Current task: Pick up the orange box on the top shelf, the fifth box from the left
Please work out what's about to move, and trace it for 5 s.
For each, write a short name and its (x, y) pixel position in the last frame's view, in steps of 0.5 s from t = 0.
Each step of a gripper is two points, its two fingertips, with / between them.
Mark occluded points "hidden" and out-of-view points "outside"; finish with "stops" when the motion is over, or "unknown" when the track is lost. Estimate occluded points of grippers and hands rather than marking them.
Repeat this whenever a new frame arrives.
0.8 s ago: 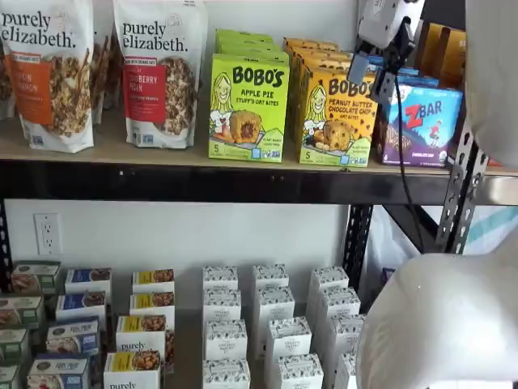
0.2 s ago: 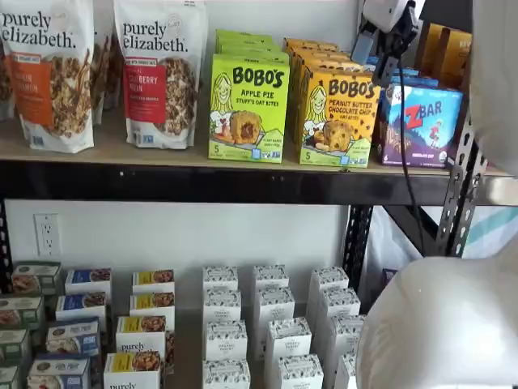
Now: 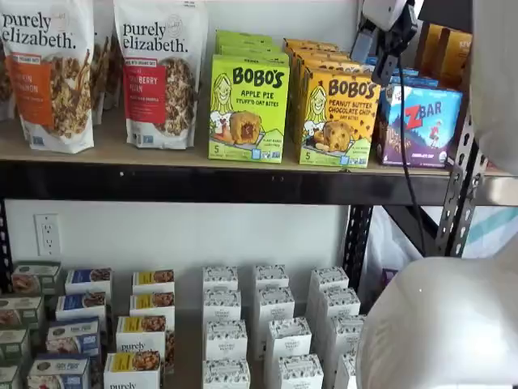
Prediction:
robot gripper: (356, 62)/(379, 84) (355, 58)/(377, 79) (354, 51)/(372, 75) (352, 55)/(370, 80) (351, 59)/(367, 85) (350, 65)/(366, 92) (351, 73)/(370, 97) (351, 76)/(369, 100) (351, 79)/(369, 103) (353, 85)/(366, 106) (355, 91)/(363, 108)

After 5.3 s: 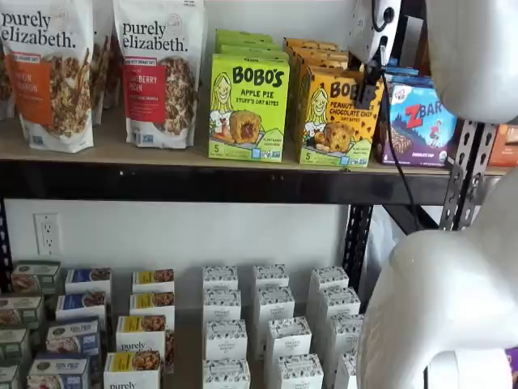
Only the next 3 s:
orange Bobo's peanut butter chocolate chip box: (339, 118) (339, 117) (340, 117) (341, 117) (342, 110) (351, 119) (359, 126)
robot gripper: (355, 95)/(361, 109) (355, 94)/(360, 107) (355, 94)/(360, 107) (357, 93)/(362, 106) (358, 88)/(363, 100) (369, 96)/(376, 110) (378, 103)/(386, 118)

